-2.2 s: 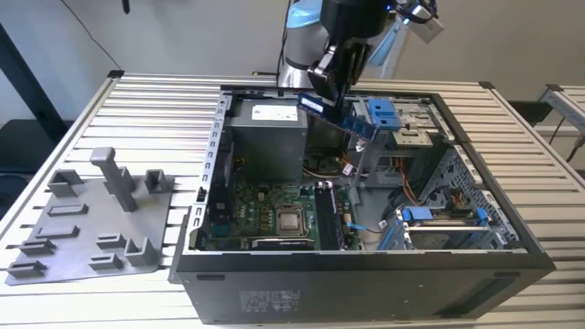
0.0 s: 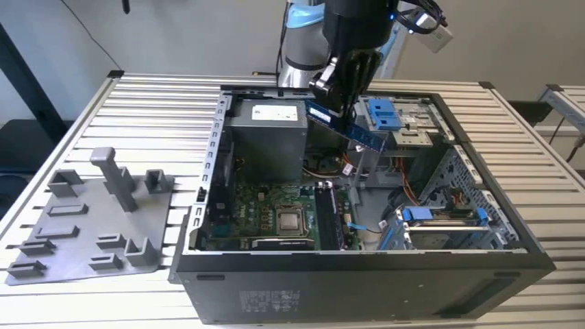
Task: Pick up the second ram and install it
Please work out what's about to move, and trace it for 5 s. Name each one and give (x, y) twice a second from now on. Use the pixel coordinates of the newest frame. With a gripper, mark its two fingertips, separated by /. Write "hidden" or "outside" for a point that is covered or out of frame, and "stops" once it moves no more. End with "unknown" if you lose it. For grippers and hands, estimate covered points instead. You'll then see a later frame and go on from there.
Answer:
black RAM stick: (346, 127) (346, 128) (346, 130) (345, 132) (344, 134) (343, 135) (341, 137) (340, 139) stops

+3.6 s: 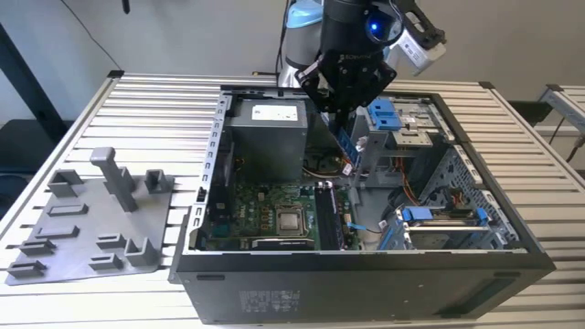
black RAM stick: (340, 139) (339, 140) (338, 141) (338, 142) (337, 143) (336, 143) (338, 145) (339, 148) (340, 150) (340, 154) (341, 158)
gripper: (338, 130)/(335, 130) (337, 130)/(334, 131) (337, 131)/(334, 131) (336, 131)/(333, 131) (336, 132)/(333, 132) (336, 132)/(333, 132) (338, 133)/(335, 133) (339, 136)/(337, 136) (339, 140)/(336, 140) (339, 143)/(336, 143) (339, 147)/(337, 147)

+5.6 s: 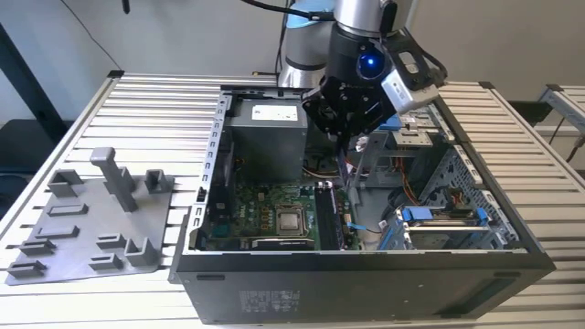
black RAM stick: (342, 163) (342, 167) (341, 172) (341, 177) (341, 181) (339, 183) (338, 186) (338, 189) (337, 193) (335, 197) (334, 200)
gripper: (341, 151)/(338, 151) (341, 156)/(338, 157) (341, 160)/(338, 160) (340, 164)/(338, 164) (339, 168)/(337, 168) (339, 170)/(336, 170) (338, 173)/(335, 173) (337, 177)/(334, 177) (336, 180)/(333, 180) (335, 184)/(332, 184) (334, 187)/(332, 187)

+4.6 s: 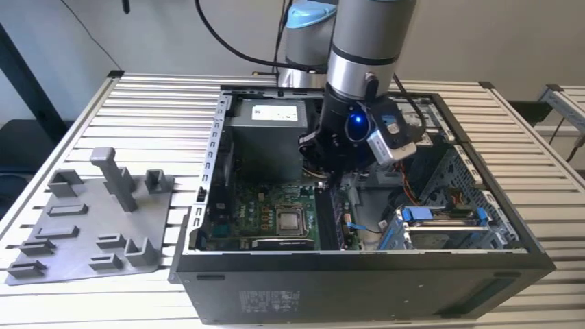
black RAM stick: (335, 197) (334, 200) (333, 203) (332, 206) (331, 208) (331, 210) (330, 211) (329, 212) stops
gripper: (335, 185)/(332, 185) (334, 188)/(331, 188) (333, 191)/(331, 191) (332, 194)/(330, 194) (332, 196)/(329, 196) (331, 197)/(328, 197) (330, 197)/(328, 197) (330, 199)/(327, 199) (329, 202)/(327, 202) stops

